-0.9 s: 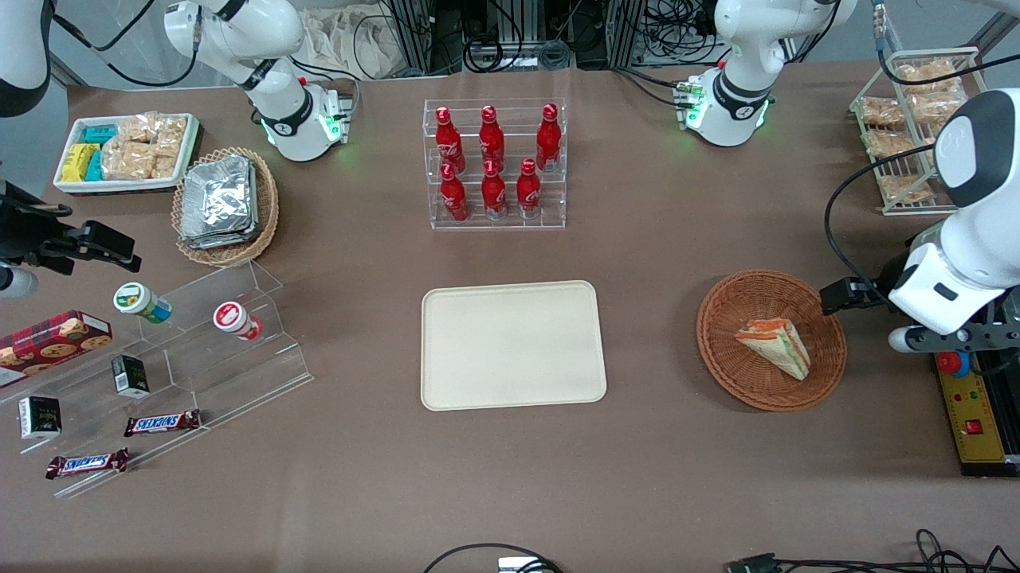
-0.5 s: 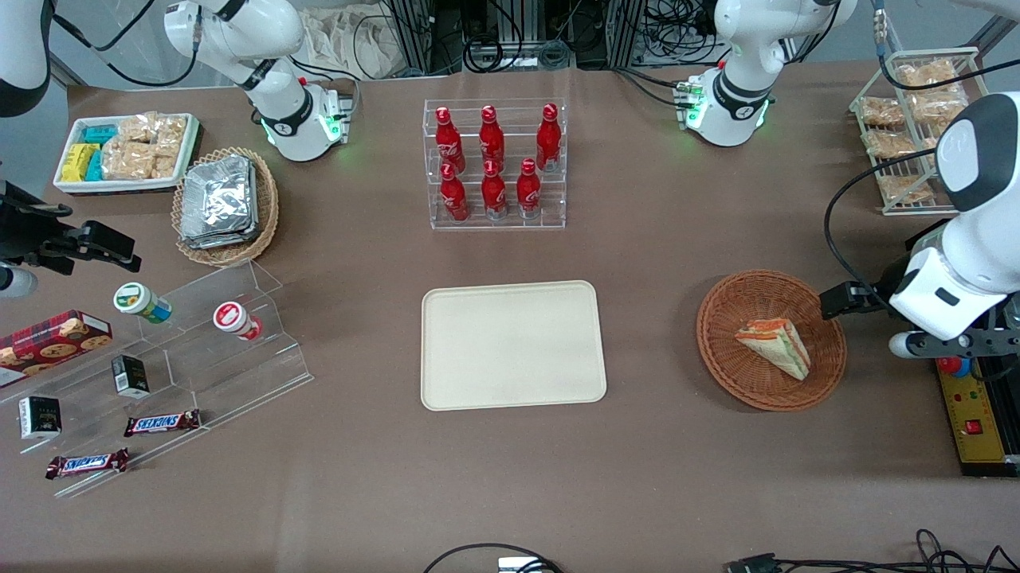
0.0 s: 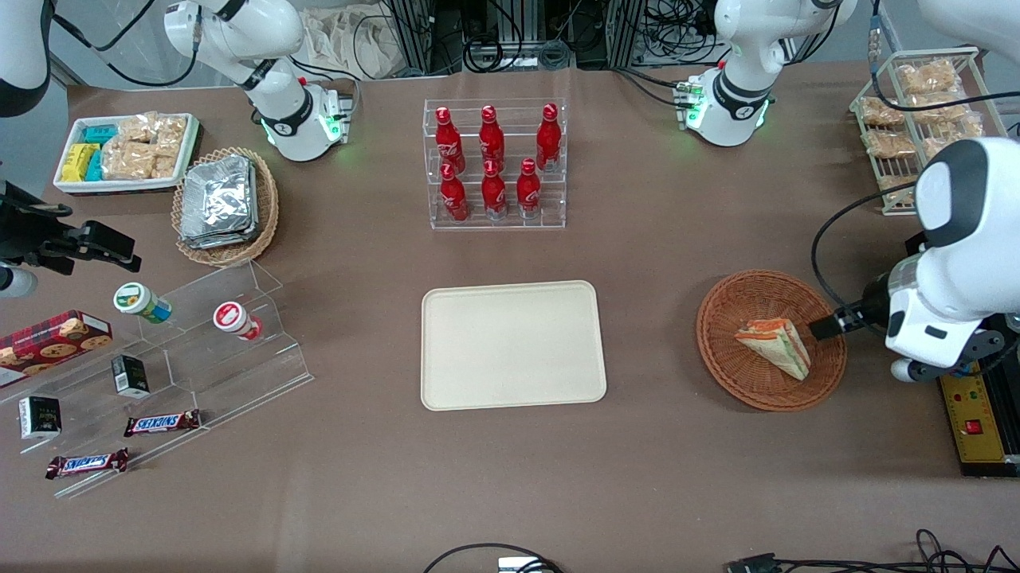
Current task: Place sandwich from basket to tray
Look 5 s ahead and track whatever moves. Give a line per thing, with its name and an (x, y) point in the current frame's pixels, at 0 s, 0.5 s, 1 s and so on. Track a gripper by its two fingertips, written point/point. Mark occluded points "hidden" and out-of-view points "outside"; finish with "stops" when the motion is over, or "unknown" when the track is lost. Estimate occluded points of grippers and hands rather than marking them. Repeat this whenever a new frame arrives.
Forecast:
wrapped triangular sandwich: (775, 345) (775, 345) (775, 345) (775, 345) (775, 355) (758, 352) (663, 328) (616, 323) (587, 323) (579, 323) (579, 323)
gripper: (816, 330)/(865, 308) (778, 350)/(810, 319) (769, 350)/(799, 321) (769, 356)/(796, 325) (776, 366)/(785, 349) (785, 359)/(791, 352) (650, 326)/(660, 323) (565, 313)/(573, 313) (573, 320)/(584, 319) (560, 323)/(599, 319) (603, 331)/(650, 321)

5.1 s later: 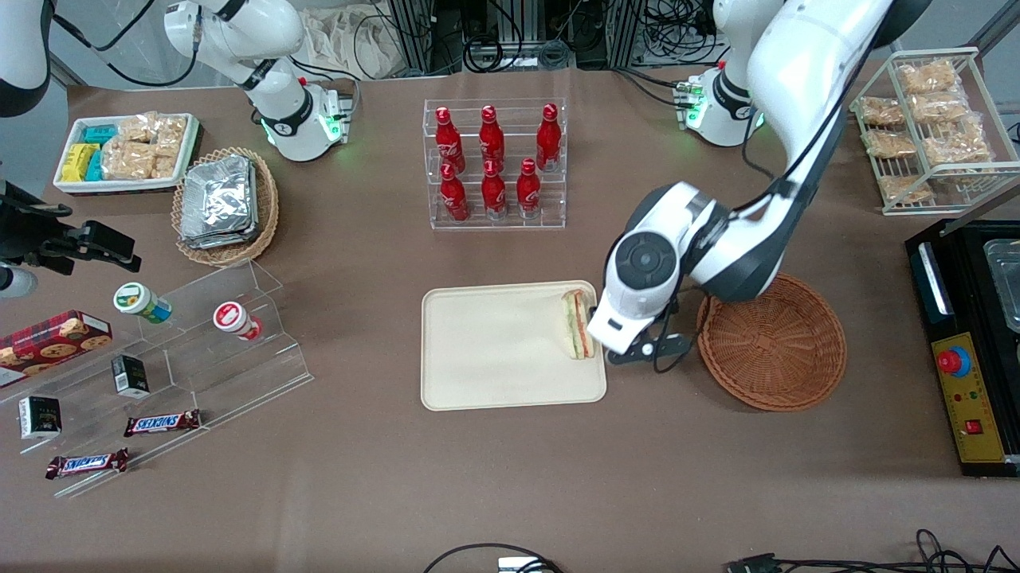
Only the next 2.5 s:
gripper: (610, 323)/(658, 313) (676, 261)/(729, 254) (796, 269)/(854, 262) (820, 281)/(879, 274) (821, 284)/(880, 277) (833, 280)/(892, 271)

